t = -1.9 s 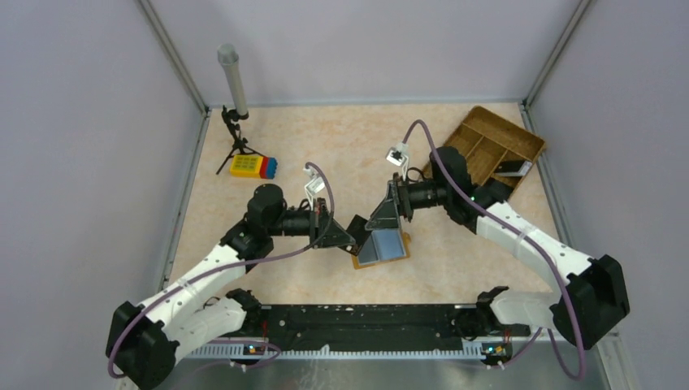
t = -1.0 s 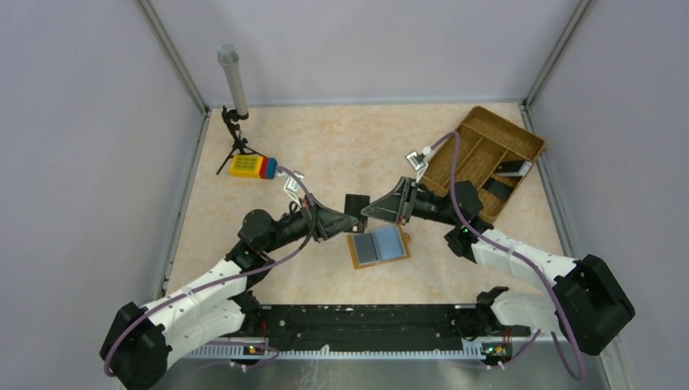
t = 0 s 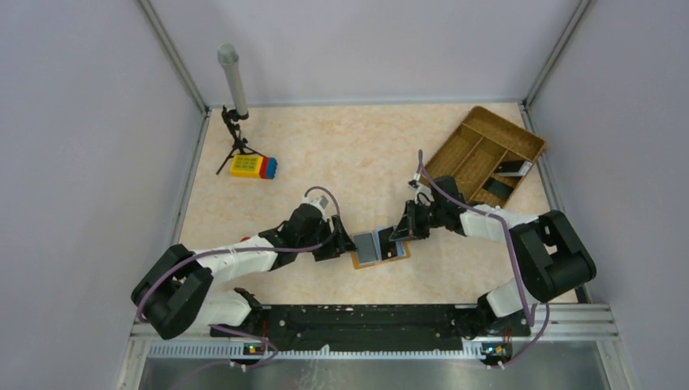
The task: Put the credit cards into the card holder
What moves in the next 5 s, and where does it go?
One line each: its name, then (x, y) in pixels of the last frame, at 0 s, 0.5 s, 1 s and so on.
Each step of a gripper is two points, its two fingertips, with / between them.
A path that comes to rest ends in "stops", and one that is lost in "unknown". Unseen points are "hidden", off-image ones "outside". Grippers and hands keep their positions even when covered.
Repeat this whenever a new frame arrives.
black credit card: (388, 242) (384, 242) (382, 243) (379, 247) (376, 248) (375, 248) (378, 247) (378, 247) (378, 247) (376, 248) (369, 251)
robot's left gripper: (341, 254)/(357, 248) (344, 254)/(357, 250) (345, 254)/(356, 251) (348, 255)/(356, 252) (349, 255)/(355, 253) (349, 255)/(355, 253) (350, 254)/(356, 253) stops
robot's right gripper: (390, 239)/(390, 239) (386, 236)/(386, 236) (385, 239)/(385, 239) (382, 244)/(382, 244) (378, 245)/(378, 245) (373, 245)/(374, 245) (378, 241)/(390, 241) (378, 246)/(386, 245) (378, 245)/(387, 244) (377, 244)/(385, 243) (370, 251)/(376, 250)

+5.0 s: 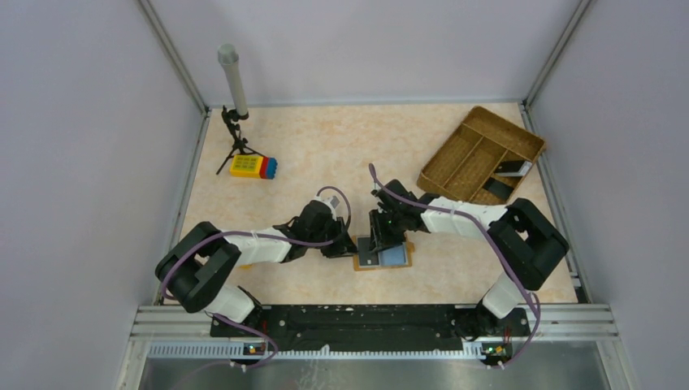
black credit card: (511, 167) (511, 167) (511, 167) (512, 167) (513, 167) (515, 167) (517, 168) (531, 150) (432, 180) (362, 230) (356, 239)
robot's left gripper: (354, 252)/(359, 251) (332, 241)/(356, 235) (293, 192)/(321, 191) (287, 200)/(316, 201) (287, 201)/(316, 201) (287, 202)/(316, 203) (287, 202)/(316, 203) (289, 202)/(317, 204) (318, 206)/(338, 214) (351, 228)/(358, 240) (357, 240)/(357, 240)
robot's right gripper: (370, 250)/(377, 250) (395, 199)/(415, 199) (491, 167)/(510, 178) (512, 166)/(534, 177) (513, 168)/(533, 178) (523, 168)/(540, 176) (531, 167)/(535, 169) (535, 155)/(535, 155) (430, 157)/(431, 157) (362, 227)/(362, 227) (357, 230)/(363, 223)

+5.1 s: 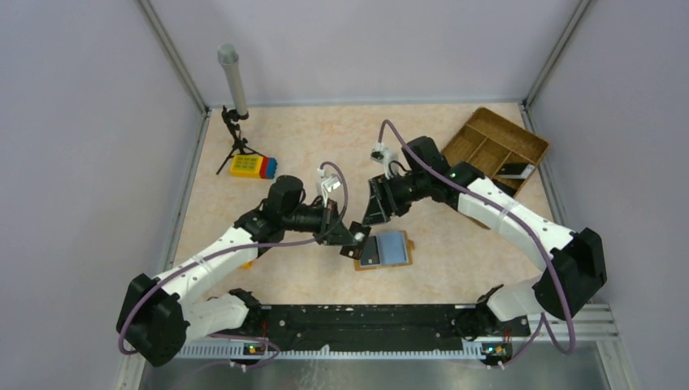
black credit card: (355, 240) (367, 248) (369, 251) (370, 254) (371, 256) (373, 257) (374, 257) (375, 257) (376, 255) (377, 252) (377, 247)
robot's left gripper: (357, 242)/(357, 242) (366, 248)/(366, 248) (371, 251)/(371, 251) (375, 255)/(375, 255) (375, 256)/(375, 256) (376, 257)/(376, 257) (376, 257)/(376, 257) (376, 257)/(376, 257) (377, 253)/(377, 253) (379, 251)/(379, 251) (379, 246)/(379, 246)
robot's right gripper: (363, 223)/(374, 217) (398, 236)/(415, 234) (412, 241)/(413, 241) (418, 243)/(419, 243) stops

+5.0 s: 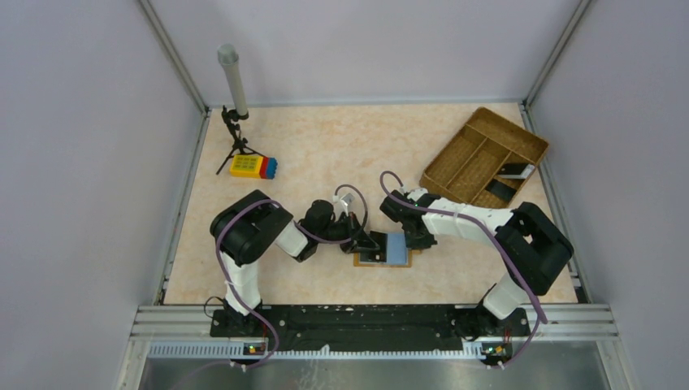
black credit card: (377, 247) (377, 246) (378, 244) (378, 244) (377, 244) (376, 245) (379, 245) (387, 246) (391, 247) (392, 248) (383, 246)
robot's left gripper: (379, 246)/(379, 246) (380, 245)/(380, 245) (379, 244)/(379, 244) (384, 247)/(384, 247) (379, 246)/(386, 244) (364, 241)/(380, 240) (370, 243)/(384, 241) (379, 247)/(393, 246) (385, 246)/(402, 247) (372, 245)/(395, 248) (343, 250)/(361, 248)
robot's right gripper: (422, 247)/(422, 247) (423, 247)/(423, 247) (422, 247)/(423, 247) (421, 246)/(421, 246) (419, 245)/(419, 245) (417, 244)/(418, 244) (418, 244)/(418, 244) (420, 248)/(420, 248) (422, 250)/(422, 250) (422, 249)/(423, 249) (405, 228)/(405, 228)

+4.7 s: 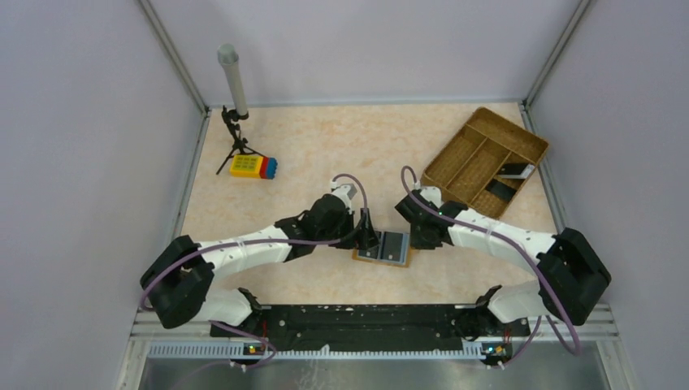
black credit card: (392, 247) (375, 246) hidden hidden hidden hidden hidden hidden hidden hidden hidden
orange card holder with blue sleeves: (382, 247) (375, 248) (370, 248) (368, 247) (367, 244) (368, 244) (368, 245) (369, 245) (369, 245) (366, 228) hidden
robot's left gripper: (355, 240)/(379, 241) (355, 251)/(367, 250) (345, 250)/(358, 248) (322, 250)/(341, 246) (337, 229)/(360, 226) (345, 232)/(368, 229) (352, 241)/(363, 240) (358, 240)/(362, 240) (359, 242)/(363, 241) (354, 242)/(360, 241) (335, 202)/(358, 196)
robot's right gripper: (420, 244)/(420, 244) (385, 229)/(386, 229) (355, 236)/(356, 236) (338, 240)/(356, 238) (385, 217)/(400, 218) (376, 246)/(385, 246) (372, 249)/(384, 249) (377, 254)/(387, 256) (373, 251)/(379, 254) (373, 249)/(373, 249) (375, 210)/(376, 209)

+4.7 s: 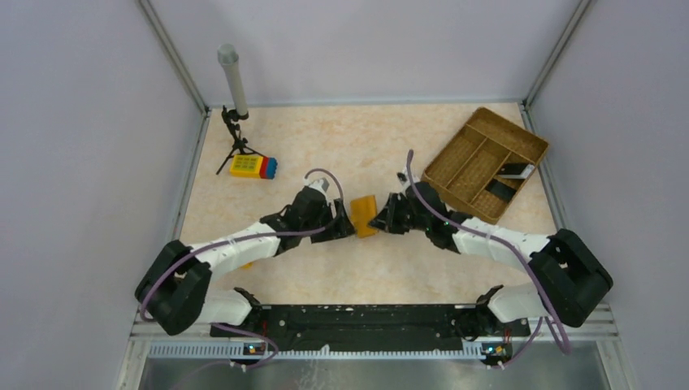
orange card holder with blue sleeves: (364, 217) hidden hidden hidden (365, 232) (355, 247) (348, 249) stops
robot's left gripper: (334, 235)/(355, 231) (341, 204)/(363, 196) (352, 209)/(371, 197) (355, 215)/(366, 207) (359, 219)/(361, 218) (351, 233)/(353, 232) (314, 235)/(336, 231) (318, 251)/(338, 244) (326, 250)/(340, 245) (331, 246)/(341, 244) (333, 245)/(341, 244)
robot's right gripper: (371, 224)/(372, 224) (380, 226)/(382, 225) (369, 228)/(370, 227) (365, 232)/(366, 231) (360, 241)/(373, 232) (376, 231)/(401, 222) (369, 245)/(387, 239) (360, 242)/(368, 239) stops

